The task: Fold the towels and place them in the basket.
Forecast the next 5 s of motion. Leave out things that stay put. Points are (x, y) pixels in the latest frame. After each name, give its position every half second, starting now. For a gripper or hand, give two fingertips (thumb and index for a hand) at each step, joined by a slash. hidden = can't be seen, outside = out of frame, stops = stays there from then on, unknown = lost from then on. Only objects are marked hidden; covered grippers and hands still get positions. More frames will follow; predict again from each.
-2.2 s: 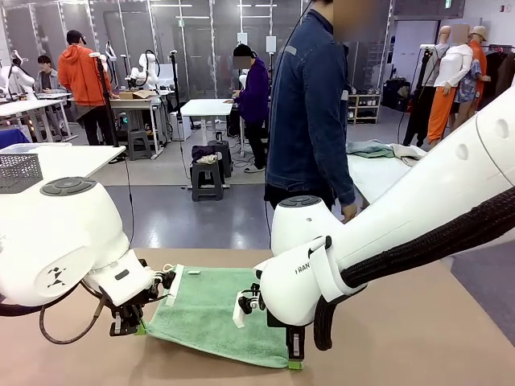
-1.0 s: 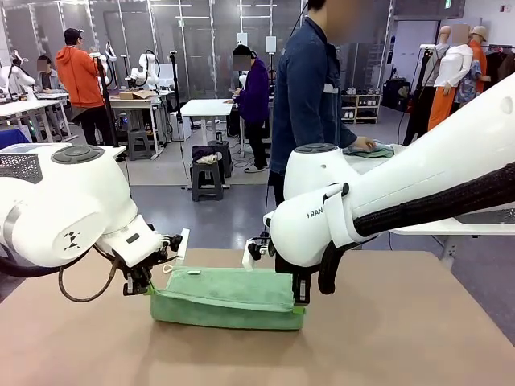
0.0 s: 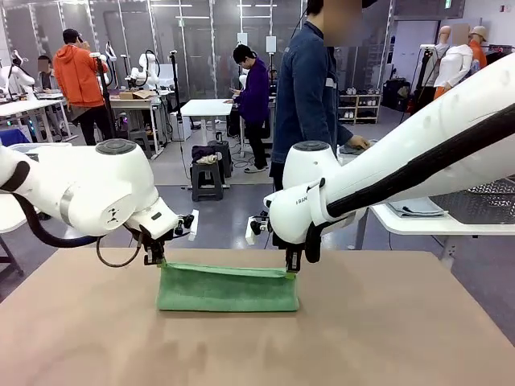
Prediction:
gray towel: (364, 149) (363, 148) (368, 138) hidden hidden hidden hidden hidden hidden (362, 168) (362, 168)
hand on the left: outside outside (363, 162)/(366, 168) outside outside outside (417, 91)/(425, 92) outside outside outside outside
hand on the right: (363, 148)/(371, 147) (360, 144)/(366, 144) (368, 124)/(375, 124) outside outside outside (398, 92)/(406, 89) outside (363, 145)/(369, 145) outside outside
robot's left gripper: (162, 264)/(163, 263) (168, 265)/(168, 262) (167, 268)/(169, 253) (161, 256)/(165, 239) (133, 235)/(139, 218) (129, 240)/(136, 225) (122, 253)/(130, 239) stops
robot's right gripper: (289, 275)/(289, 276) (287, 272)/(287, 274) (292, 262)/(292, 278) (297, 245)/(293, 268) (304, 247)/(286, 264) (306, 251)/(288, 267) (304, 266)/(282, 274) (313, 279)/(283, 279) (311, 288)/(280, 285) (302, 291)/(277, 288) (295, 293)/(280, 291)

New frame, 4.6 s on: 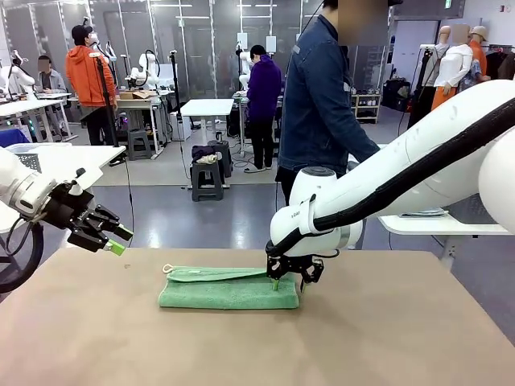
green towel with loop: (229, 288) (229, 288) (233, 288) (237, 289) (263, 292) (254, 291) (238, 292) (231, 294) stops
gray towel: (362, 168) (362, 168) (363, 162) (365, 156) (373, 159) hidden hidden hidden hidden (409, 175) (417, 202)
hand on the left: outside outside outside outside outside outside outside outside outside (408, 176)/(409, 183) (428, 199)/(431, 208)
robot's right gripper: (301, 291)/(276, 288) (293, 293)/(283, 291) (287, 291)/(284, 290) (293, 290)/(291, 290) (324, 282)/(322, 282) (275, 259)/(273, 260) (226, 279)/(224, 280) (216, 287)/(206, 288) (224, 277)/(198, 279) (265, 273)/(238, 271) (279, 276)/(252, 275)

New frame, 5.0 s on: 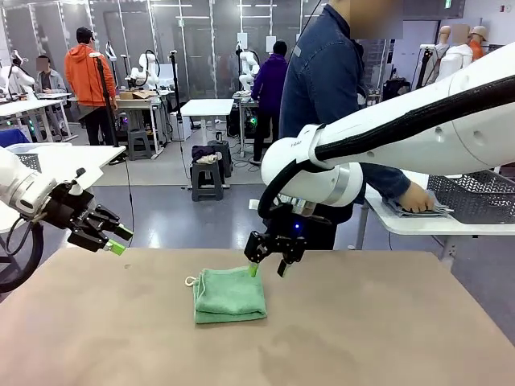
green towel with loop: (230, 295) (230, 295) (230, 295) (230, 295) (230, 295) (230, 295) (229, 296) (229, 296) (238, 295) (310, 295) (384, 291)
hand on the left: (428, 199)/(431, 208) (422, 199)/(426, 207) (359, 213)/(355, 222) (356, 210)/(349, 217) (352, 232)/(345, 241) (348, 230)/(342, 240) outside outside outside outside (360, 180)/(358, 187)
hand on the right: outside outside outside outside outside (367, 142)/(376, 140) (380, 138)/(388, 136) outside outside outside (382, 123)/(393, 121)
robot's right gripper: (279, 276)/(252, 275) (278, 275)/(251, 274) (278, 275)/(250, 274) (270, 277)/(243, 273) (272, 294)/(244, 288) (261, 297)/(244, 293) (250, 297)/(250, 297) (250, 297)/(248, 296) (254, 296)/(251, 295) (323, 296)/(320, 295) (412, 295)/(410, 294)

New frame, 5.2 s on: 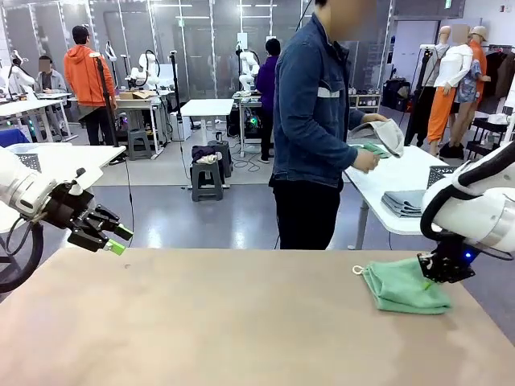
white towel: (381, 137) (354, 153) (316, 165) (258, 179) (235, 194) (237, 216) (236, 223) (230, 181) (235, 323) (227, 327) (228, 323)
hand on the left: (377, 158)/(376, 164) (351, 136)/(350, 144) (313, 135)/(311, 142) (260, 141)/(257, 147) (210, 158)/(210, 165) (197, 177)/(197, 185) (192, 176)/(190, 184) (163, 103)/(153, 112) (180, 255)/(168, 268) (176, 268)/(173, 279) (181, 259)/(175, 273)
hand on the right: (377, 121)/(387, 121) (357, 135)/(364, 136) (322, 137)/(325, 143) (268, 141)/(266, 148) (254, 154)/(253, 161) (268, 175)/(267, 182) (282, 182)/(280, 187) (304, 116)/(306, 123) (295, 256)/(303, 269) (290, 273)/(295, 283) (289, 260)/(297, 273)
robot's right gripper: (429, 290)/(426, 289) (440, 280)/(422, 276) (455, 264)/(423, 258) (471, 220)/(431, 216) (472, 214)/(431, 211) stops

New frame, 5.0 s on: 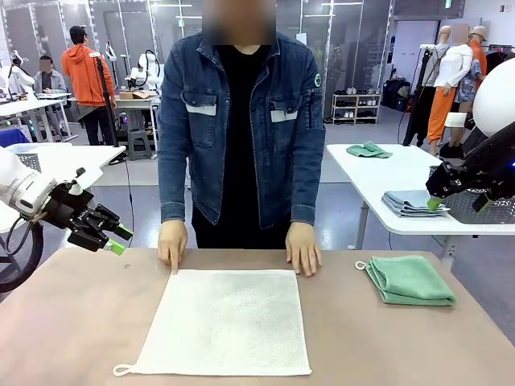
darker green towel: (369, 150) (369, 150) (369, 150) hidden hidden (369, 150) (369, 150) (367, 150) (361, 151) (360, 158) (367, 171)
hand on the left: (181, 259)/(175, 273) (204, 234)/(204, 242) (199, 248)/(194, 256) (233, 250)/(228, 258) outside outside outside (336, 194)/(332, 203) (350, 189)/(344, 199) (375, 149)/(374, 158) (388, 146)/(389, 153)
hand on the right: (289, 260)/(297, 273) (298, 224)/(303, 233) (297, 214)/(299, 221) outside outside outside (347, 151)/(355, 147) (353, 154)/(360, 149) (352, 144)/(358, 139) (360, 137)/(368, 134) (364, 137)/(369, 134)
robot's left gripper: (122, 252)/(130, 237) (119, 251)/(130, 230) (141, 261)/(145, 239) (146, 295)/(151, 269) (144, 301)/(150, 274) (141, 313)/(149, 285) (127, 363)/(141, 330) (134, 369)/(149, 336) (135, 370)/(150, 336) (134, 376)/(148, 343) (139, 373)/(150, 348)
robot's right gripper: (473, 210)/(432, 207) (466, 206)/(425, 208) (370, 199)/(346, 223) (298, 249)/(297, 283) (293, 262)/(295, 296) (294, 270)/(296, 304) (305, 316)/(307, 355) (306, 341)/(308, 384) (302, 345)/outside (302, 348)/outside (299, 350)/(300, 384)

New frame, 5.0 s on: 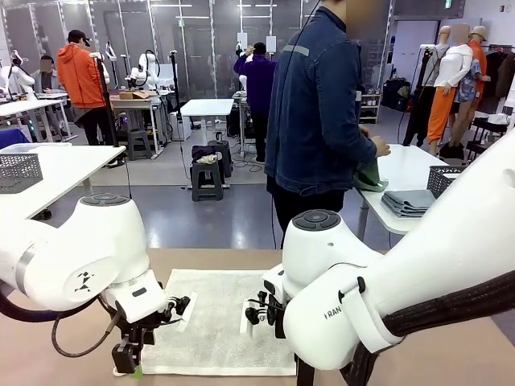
darker green towel: (367, 171) (369, 171) (367, 170) (376, 163) (410, 134) (391, 165) (380, 170) stops
hand on the left: (388, 146)/(389, 153) (389, 151)/(388, 159) (381, 160)/(379, 169) (397, 142)/(396, 150) (417, 115)/(417, 123) (380, 161)/(376, 170) (363, 170)/(358, 179) (382, 159)/(377, 169) (401, 158)/(397, 166) (405, 165)/(402, 172) (399, 168)/(401, 176)
hand on the right: (364, 137)/(369, 134) outside (358, 138)/(364, 137) (368, 133)/(375, 131) (388, 100)/(397, 97) outside outside outside outside outside outside
robot's left gripper: (139, 373)/(150, 348) (139, 373)/(150, 347) (140, 372)/(148, 352) (140, 371)/(149, 351) (140, 375)/(149, 354) (142, 373)/(149, 357) (148, 360)/(148, 359) (150, 357)/(151, 356) (153, 339)/(154, 338) (152, 316)/(153, 315) (152, 320)/(153, 318)
robot's right gripper: (299, 350)/(300, 384) (301, 347)/(302, 381) (303, 354)/(303, 378) (303, 354)/(304, 379) (304, 356)/(304, 379) (304, 362)/(304, 374) (303, 366)/(303, 367) (302, 362)/(302, 362) (301, 347)/(301, 347) (303, 323)/(303, 324) (303, 336)/(303, 342)

